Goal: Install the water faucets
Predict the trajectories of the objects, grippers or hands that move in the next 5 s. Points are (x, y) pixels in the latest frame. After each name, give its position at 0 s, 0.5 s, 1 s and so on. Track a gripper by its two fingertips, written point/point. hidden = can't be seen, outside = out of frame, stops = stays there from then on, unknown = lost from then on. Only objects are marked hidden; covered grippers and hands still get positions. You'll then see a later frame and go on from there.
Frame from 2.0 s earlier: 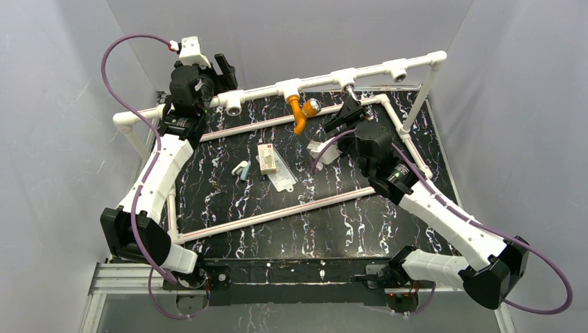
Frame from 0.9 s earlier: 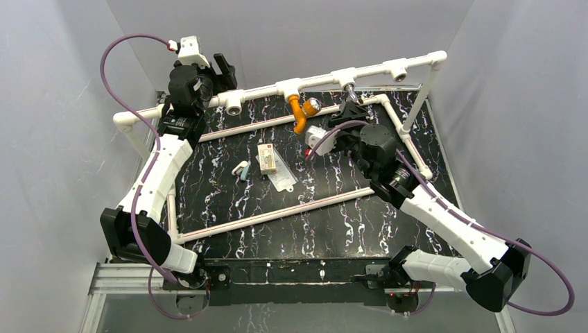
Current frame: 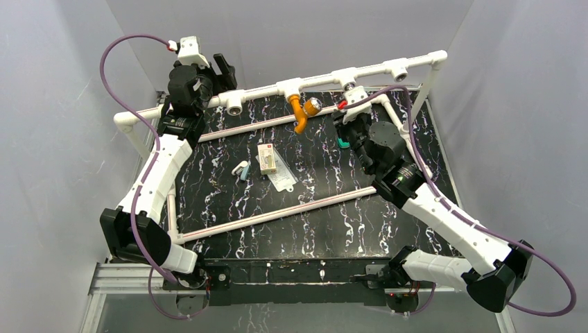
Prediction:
robot's right gripper: (337, 107)/(348, 102) (377, 68)/(381, 68) (351, 81)/(375, 73) (356, 109)/(378, 86) (358, 120)/(364, 95) (353, 111)/(350, 92) (354, 99)/(353, 91) (354, 100)/(356, 94) (353, 101)/(359, 96) (352, 101)/(361, 97) (346, 107)/(363, 87)

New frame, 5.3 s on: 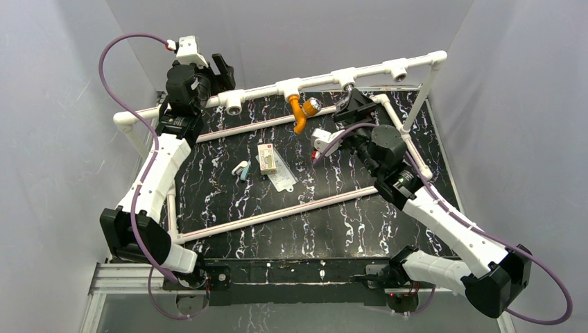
robot's right gripper: (348, 111)/(352, 90) (346, 109)/(343, 94) (344, 100)/(343, 93) (340, 98)/(346, 90) (344, 90)/(355, 87) (354, 87)/(361, 91) (359, 88)/(361, 96) (362, 90)/(362, 103) (360, 96)/(365, 113) (355, 108)/(376, 116) (365, 119)/(393, 104)

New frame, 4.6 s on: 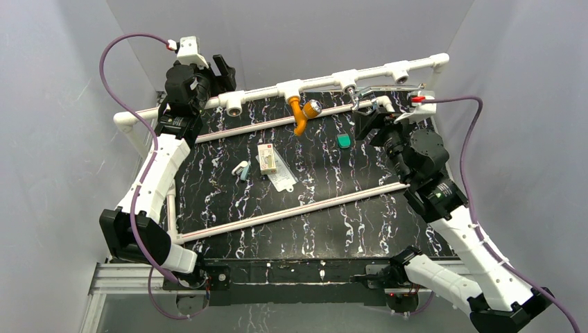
chrome faucet: (359, 98) (359, 98) (359, 98) (359, 98) (357, 99) (357, 100) (355, 101) (354, 103) (351, 104) stops
robot's right gripper: (357, 111)/(382, 112) (369, 119)/(395, 99) (368, 115)/(379, 92) (356, 109)/(357, 89) (360, 101)/(360, 87) (361, 94)/(361, 91) (356, 99)/(360, 94) (349, 103)/(356, 100) (345, 100)/(351, 102) stops

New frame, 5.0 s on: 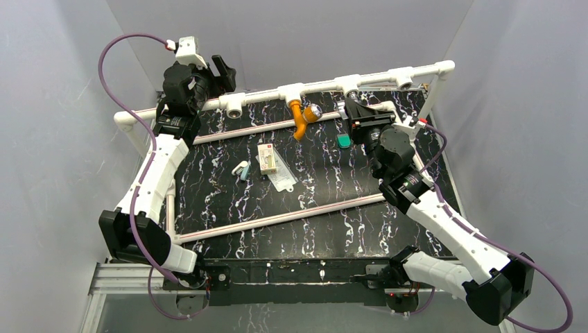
chrome faucet: (348, 107) (347, 107) (347, 107) (347, 107) (347, 107) (347, 107) (347, 106) (348, 105) (348, 104) (352, 101) (359, 101)
robot's right gripper: (349, 100)/(348, 105) (355, 91)/(353, 108) (362, 95)/(370, 110) (354, 113)/(382, 109) (357, 128)/(381, 103) (356, 118)/(367, 95) (347, 111)/(350, 93) (348, 103)/(348, 95) (347, 103)/(350, 96) (346, 100)/(355, 96) (352, 99)/(360, 102)

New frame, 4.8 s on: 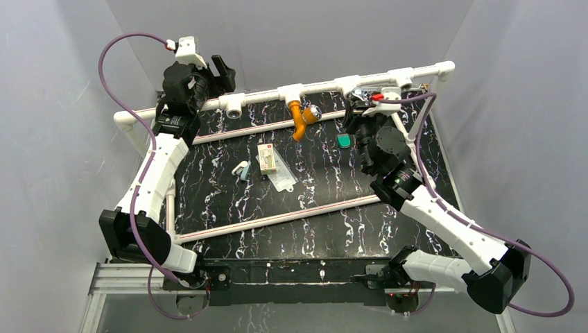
robot's right gripper: (349, 98)/(359, 98) (355, 101)/(360, 106) (358, 103)/(358, 109) (358, 104)/(356, 110) (356, 113)/(358, 129) (357, 121)/(374, 132) (367, 125)/(397, 116) (361, 128)/(382, 106) (354, 118)/(361, 98) (358, 106)/(361, 95) (356, 105)/(360, 100)

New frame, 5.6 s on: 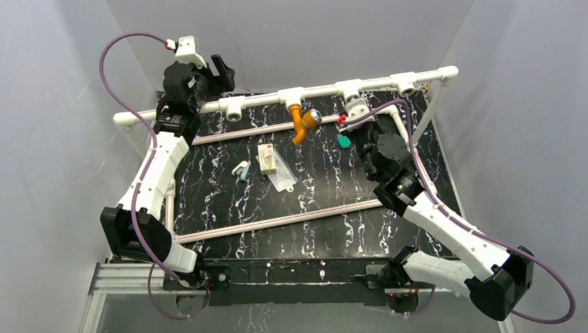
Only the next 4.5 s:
robot's right gripper: (351, 107)/(359, 103) (349, 106)/(356, 106) (350, 106)/(353, 110) (352, 105)/(351, 110) (354, 107)/(352, 112) (357, 111)/(356, 125) (361, 123)/(375, 130) (356, 134)/(384, 120) (355, 132)/(371, 109) (347, 119)/(355, 101)

